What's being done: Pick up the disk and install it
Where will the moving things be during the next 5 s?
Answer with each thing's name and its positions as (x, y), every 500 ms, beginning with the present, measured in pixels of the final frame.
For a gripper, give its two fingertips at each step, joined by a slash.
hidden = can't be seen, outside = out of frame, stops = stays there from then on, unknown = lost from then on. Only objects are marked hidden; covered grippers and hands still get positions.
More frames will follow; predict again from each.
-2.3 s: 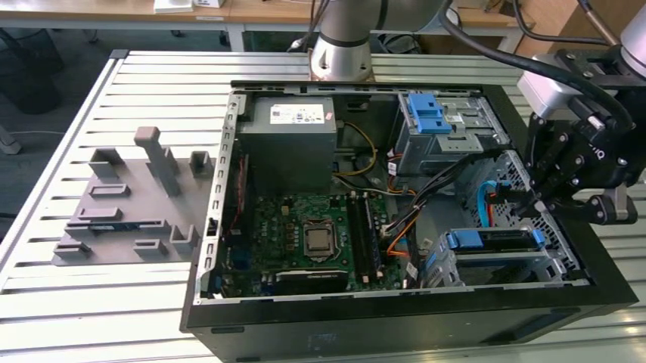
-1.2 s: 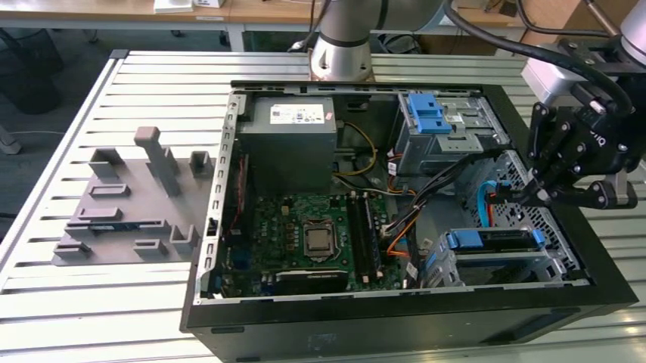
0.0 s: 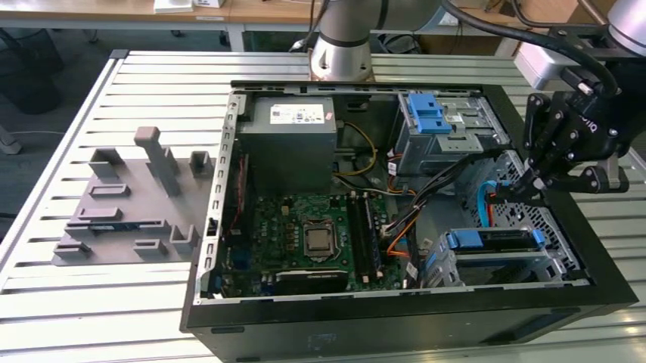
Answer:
gripper: (526, 191)/(526, 191) (526, 191)/(527, 192) (527, 193)/(531, 198) (524, 187)/(530, 197) (521, 185)/(527, 194) (519, 185)/(526, 195) (518, 186)/(527, 199) (518, 189)/(528, 203) (519, 194)/(527, 205) (520, 197)/(523, 201) (517, 193)/(519, 197)

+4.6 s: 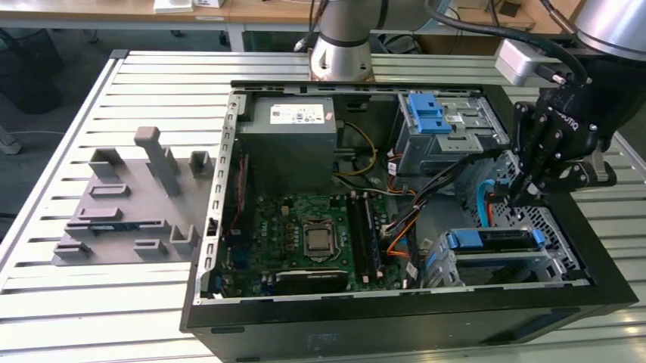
gripper: (519, 196)/(522, 200) (517, 193)/(519, 198) (517, 200)/(520, 204) (517, 202)/(520, 206) (517, 202)/(520, 207) (518, 205)/(520, 209) (518, 206)/(521, 210) (517, 208)/(520, 213) stops

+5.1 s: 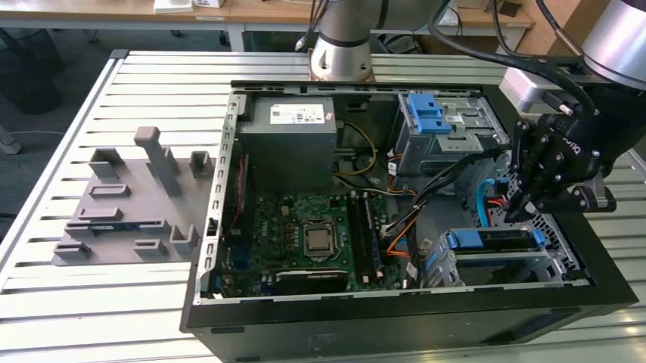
gripper: (517, 213)/(520, 217) (518, 216)/(521, 221) (518, 219)/(520, 224) (517, 222)/(520, 226) (518, 224)/(520, 228) stops

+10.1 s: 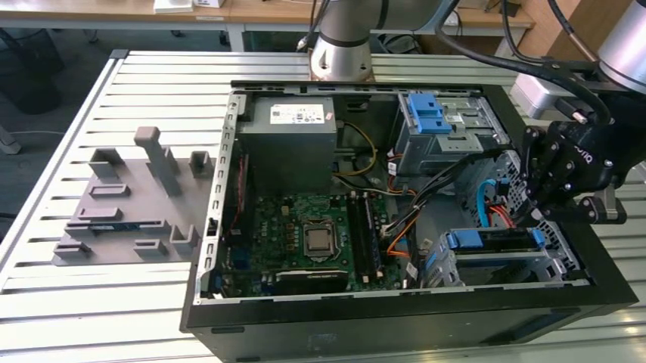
gripper: (525, 222)/(525, 223) (525, 222)/(526, 223) (523, 222)/(523, 222) (512, 223)/(513, 223) (511, 223)/(511, 223) (514, 220)/(514, 220) (514, 219)/(514, 219) (510, 219)/(510, 220) (510, 218)/(511, 218) stops

